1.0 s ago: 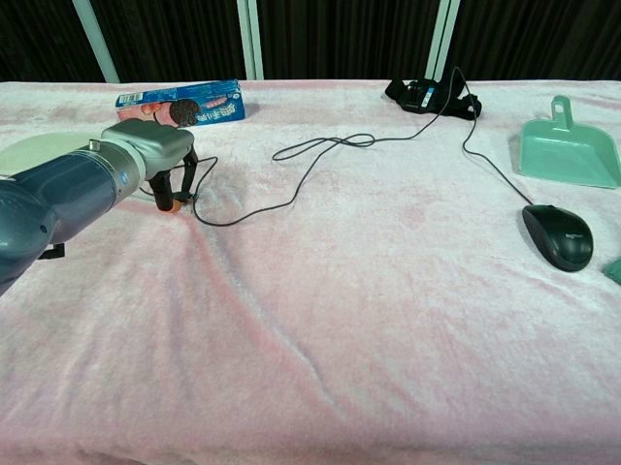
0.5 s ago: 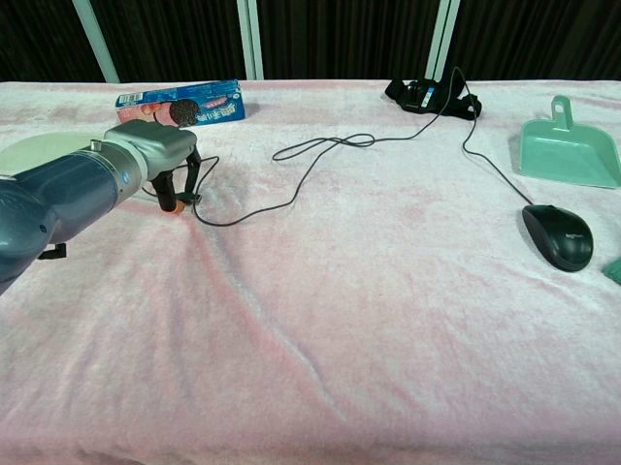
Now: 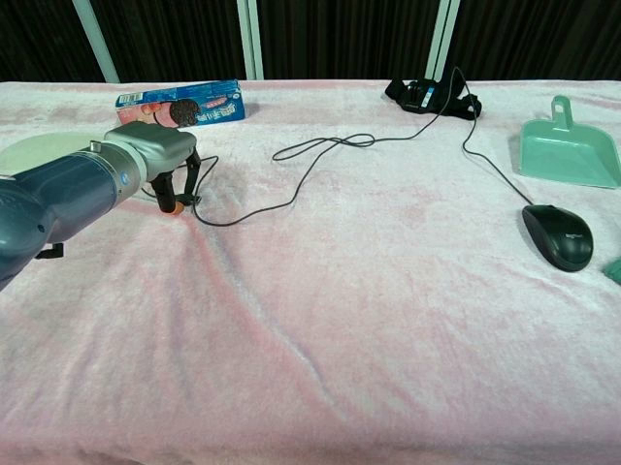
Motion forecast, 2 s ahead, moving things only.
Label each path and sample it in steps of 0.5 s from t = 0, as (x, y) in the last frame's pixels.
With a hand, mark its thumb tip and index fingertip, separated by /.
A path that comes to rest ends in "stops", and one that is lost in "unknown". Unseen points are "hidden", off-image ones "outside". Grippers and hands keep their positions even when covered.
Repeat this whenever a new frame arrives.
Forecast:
black USB plug of mouse cable: (186, 200) (183, 201) (155, 176) (207, 124) (250, 80)
robot hand: (180, 207)/(187, 198) (179, 208)/(185, 199) (150, 184)/(158, 175) (202, 136)/(210, 120) (245, 100)/(255, 76)

